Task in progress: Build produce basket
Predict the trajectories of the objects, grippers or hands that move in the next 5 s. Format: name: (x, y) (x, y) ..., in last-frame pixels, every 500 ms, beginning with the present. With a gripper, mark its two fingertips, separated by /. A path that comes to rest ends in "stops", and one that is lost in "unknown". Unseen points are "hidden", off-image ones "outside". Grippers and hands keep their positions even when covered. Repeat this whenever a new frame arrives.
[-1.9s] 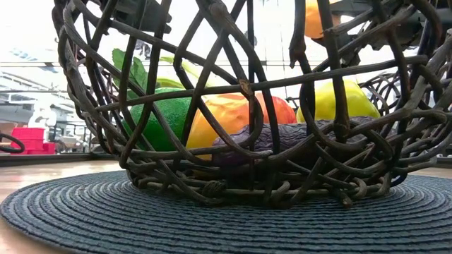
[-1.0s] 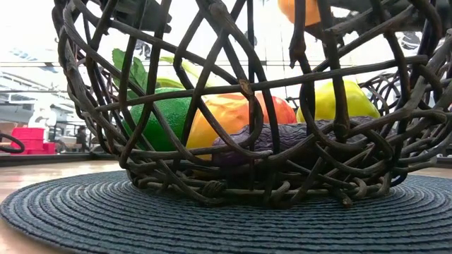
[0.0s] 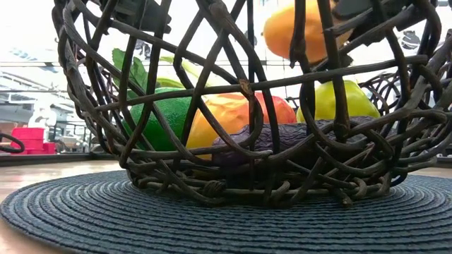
orange mango: (308, 31) (306, 71) (305, 95) stops
green cucumber: hidden hidden hidden hidden hidden hidden hidden hidden (346, 74) (337, 62) (321, 42)
left gripper: (168, 31)/(159, 30) (168, 33)/(159, 31) (169, 38)/(160, 36) (172, 48)/(162, 47) (174, 55)/(163, 55) (176, 56)/(164, 56) (177, 56)/(165, 56) (177, 56)/(165, 56) (177, 54)/(165, 53) stops
right gripper: (333, 11)/(318, 41) (318, 8)/(295, 46) (310, 14)/(286, 53) (317, 44)/(300, 67) (332, 80)/(313, 87) (345, 105)/(318, 108) (350, 122)/(325, 122) (351, 115)/(333, 115) (354, 89)/(337, 91) (347, 66)/(332, 70) (334, 50)/(322, 54)

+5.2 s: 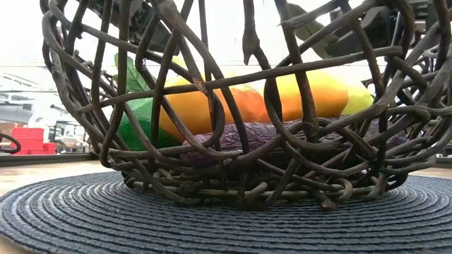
green cucumber: (315, 34) (315, 33) (314, 35) (304, 44) (304, 44) (302, 40) (299, 21) (292, 18) (274, 31) hidden hidden
left gripper: (177, 52)/(165, 51) (177, 52)/(165, 51) (177, 52)/(165, 51) (177, 52)/(165, 51) (177, 52)/(165, 51) (177, 52)/(165, 51) (177, 52)/(165, 51) (177, 53)/(165, 51) (176, 54)/(165, 53) (174, 58)/(163, 57) (171, 69)/(158, 69)
right gripper: (329, 44)/(318, 48) (329, 44)/(318, 48) (325, 44)/(314, 48) (315, 47)/(305, 52) (315, 47)/(305, 52) (314, 45)/(304, 51) (309, 25)/(297, 32) (308, 20)/(295, 30) (294, 27)/(283, 42) (291, 8)/(273, 34) (302, 5)/(288, 30)

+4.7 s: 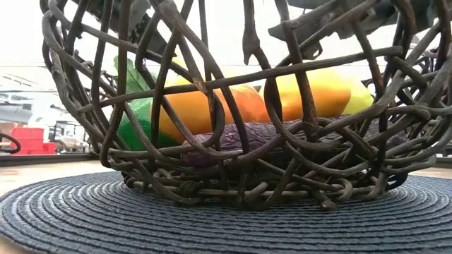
left gripper: (174, 59)/(162, 59) (169, 74)/(155, 74) (168, 87)/(145, 88) (175, 101)/(143, 102) (182, 109)/(147, 110) (186, 114)/(151, 116) (188, 119)/(154, 121) (189, 125)/(155, 126) stops
right gripper: (290, 0)/(269, 31) (307, 9)/(294, 30) (308, 16)/(295, 33) (308, 19)/(295, 39) (309, 25)/(295, 42) (311, 33)/(295, 47) stops

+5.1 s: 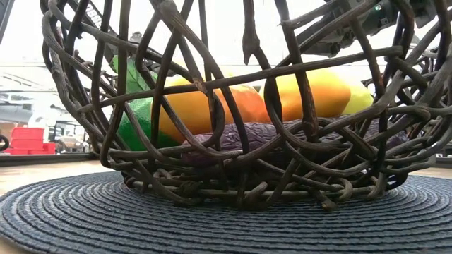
red wrinkled vegetable: hidden hidden hidden hidden hidden hidden hidden (181, 42) (186, 2) hidden hidden
left gripper: (189, 128)/(155, 130) (189, 129)/(155, 131) (189, 130)/(155, 132) (188, 131)/(155, 133) (185, 131)/(158, 133) (185, 123)/(158, 125) (186, 104)/(159, 105) (188, 60)/(163, 63) (195, 0)/(172, 1) outside outside
right gripper: (309, 31)/(295, 45) (309, 31)/(295, 45) (309, 31)/(295, 45) (309, 31)/(295, 45) (309, 31)/(295, 45) (309, 32)/(295, 46) (309, 32)/(295, 47) (305, 27)/(294, 44) (301, 21)/(294, 42) (300, 14)/(294, 36) (299, 7)/(294, 30)

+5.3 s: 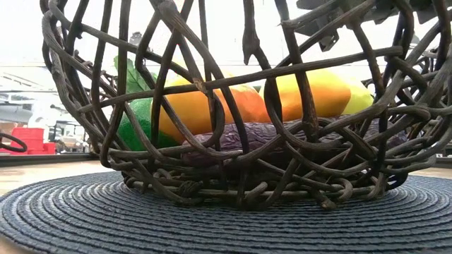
right gripper: (298, 3)/(294, 27) (298, 0)/(292, 25) (300, 0)/(292, 24) (299, 4)/(293, 27) (297, 10)/(294, 31) (312, 27)/(299, 55) (335, 74)/(318, 77) (349, 90)/(327, 90) (346, 97)/(322, 97) (348, 106)/(323, 106) (349, 115)/(325, 115)

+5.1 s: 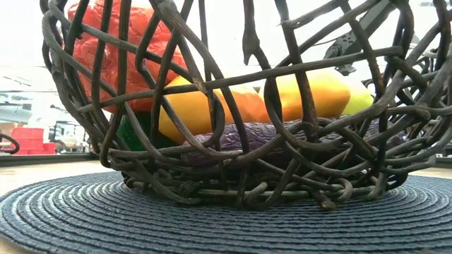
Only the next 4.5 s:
right gripper: (350, 116)/(325, 116) (350, 117)/(325, 117) (350, 118)/(325, 118) (350, 116)/(325, 116) (347, 107)/(322, 107) (343, 98)/(318, 98) (345, 107)/(320, 107) (350, 116)/(325, 116) stops

